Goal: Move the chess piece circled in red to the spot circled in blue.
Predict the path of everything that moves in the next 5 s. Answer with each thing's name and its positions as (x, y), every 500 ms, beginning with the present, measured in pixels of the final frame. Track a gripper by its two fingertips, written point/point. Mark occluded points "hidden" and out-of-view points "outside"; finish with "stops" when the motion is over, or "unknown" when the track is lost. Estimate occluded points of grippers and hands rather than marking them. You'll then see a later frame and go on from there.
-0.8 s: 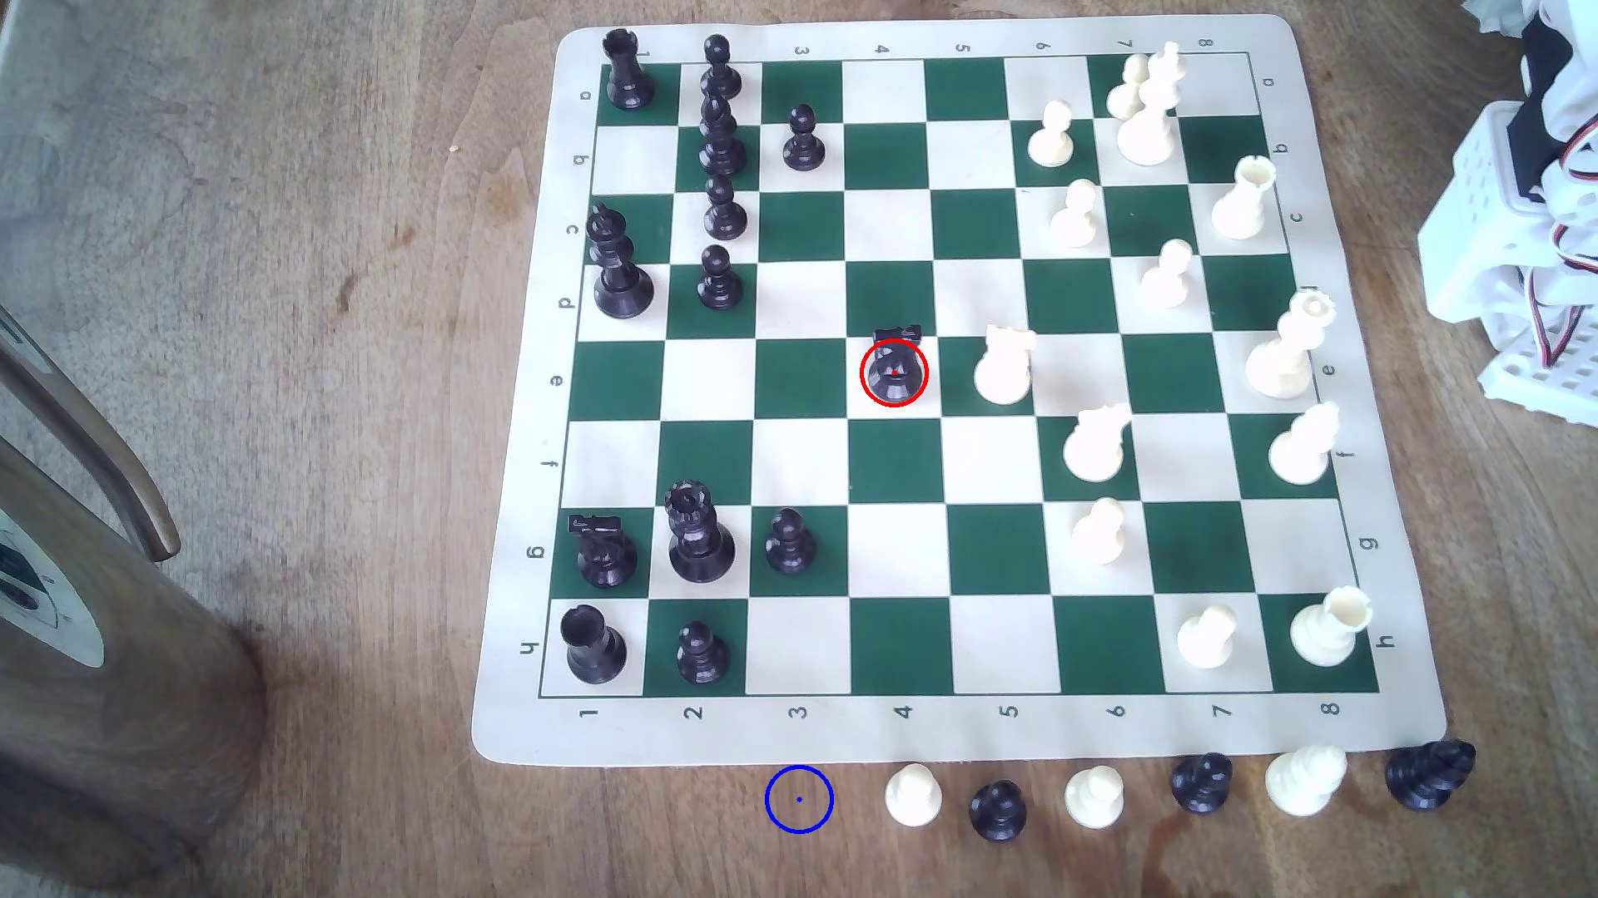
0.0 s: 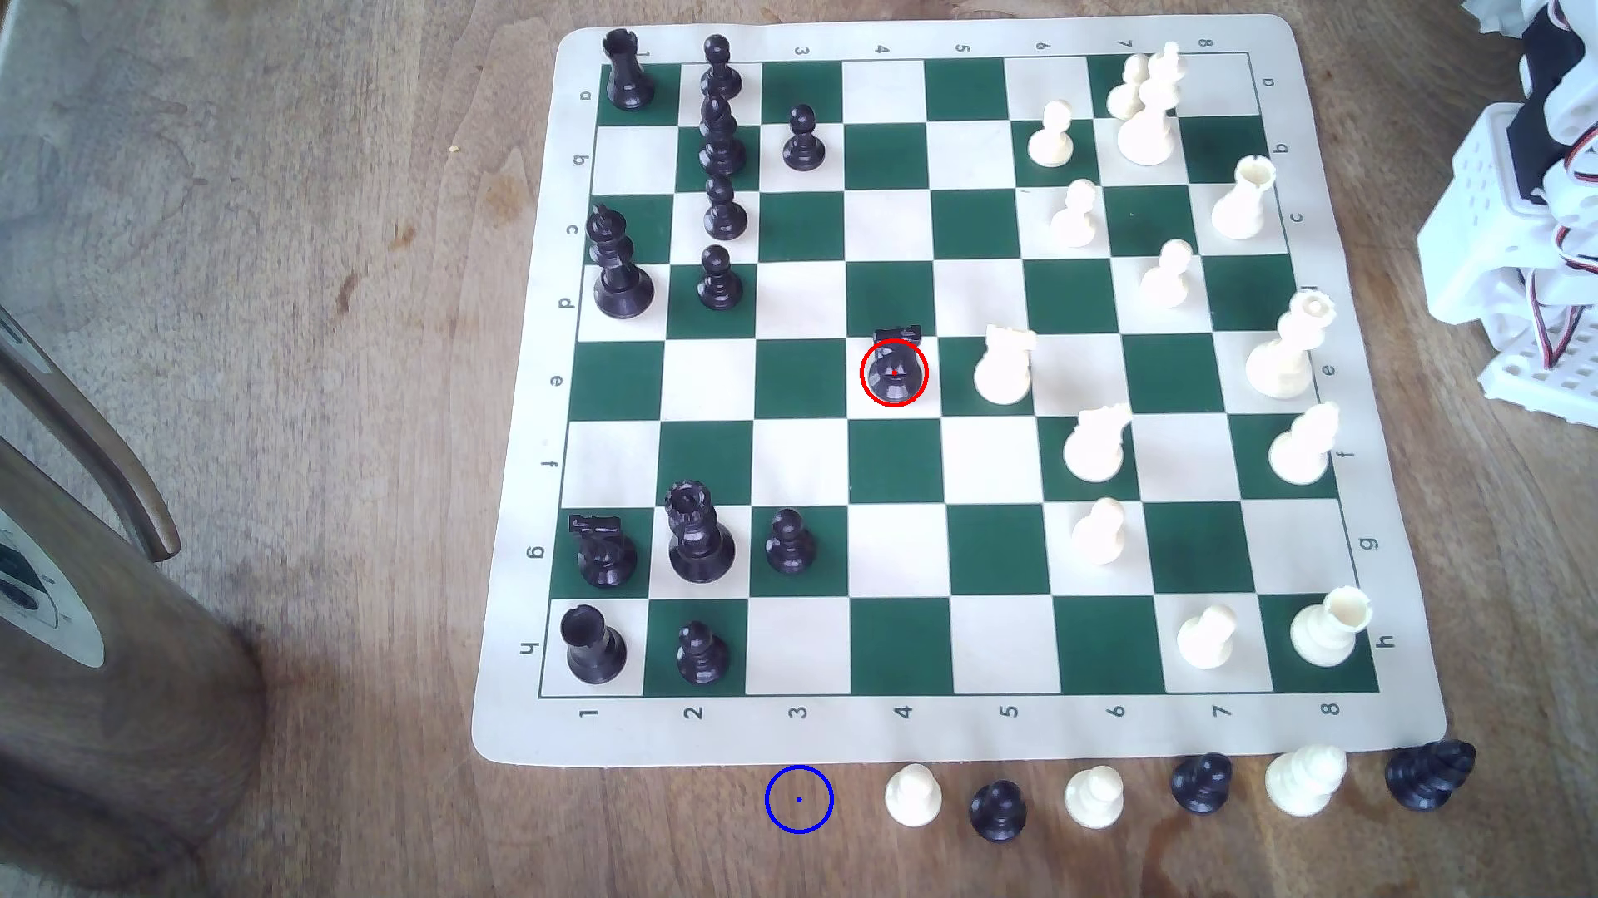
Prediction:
gripper: outside outside outside (1122, 126)/(1118, 113) (959, 242)/(946, 193) (861, 266)/(858, 222) (887, 307)/(885, 266) (894, 344)/(890, 303) (904, 367)/(900, 326) (904, 392)/(898, 351) (895, 391)/(891, 366)

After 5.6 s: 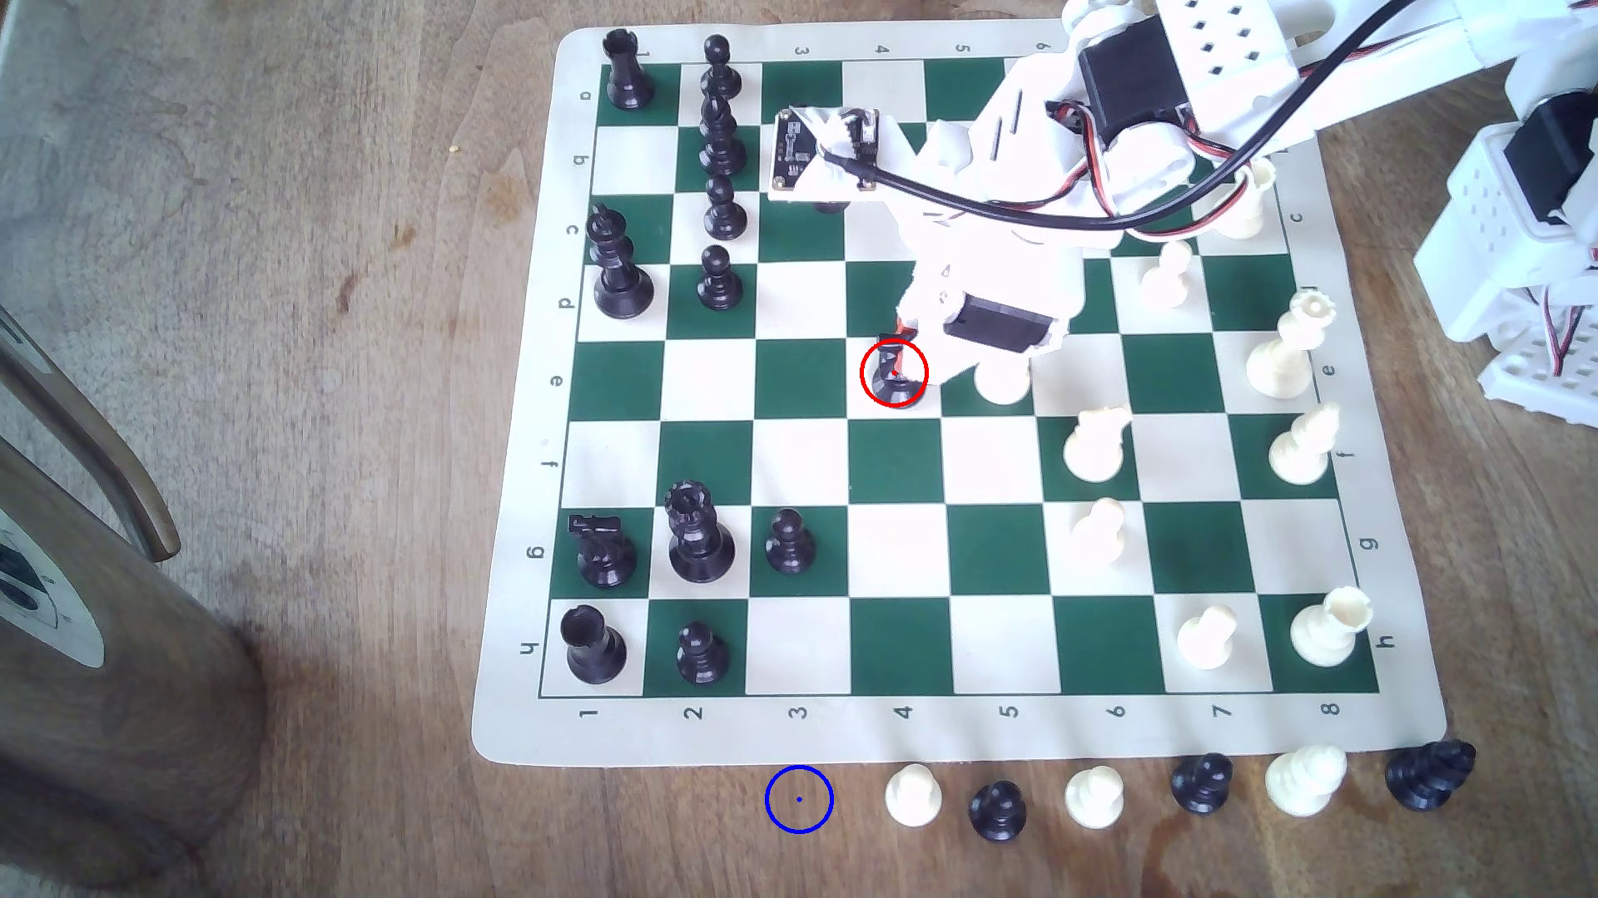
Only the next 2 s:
black knight chess piece: (899, 372) (899, 357) (849, 501) (812, 656) (805, 747)
gripper: (901, 393)/(900, 386) (905, 339)/(904, 332) (870, 473)/(867, 464) (854, 736)/(848, 728) (840, 802)/(835, 794)

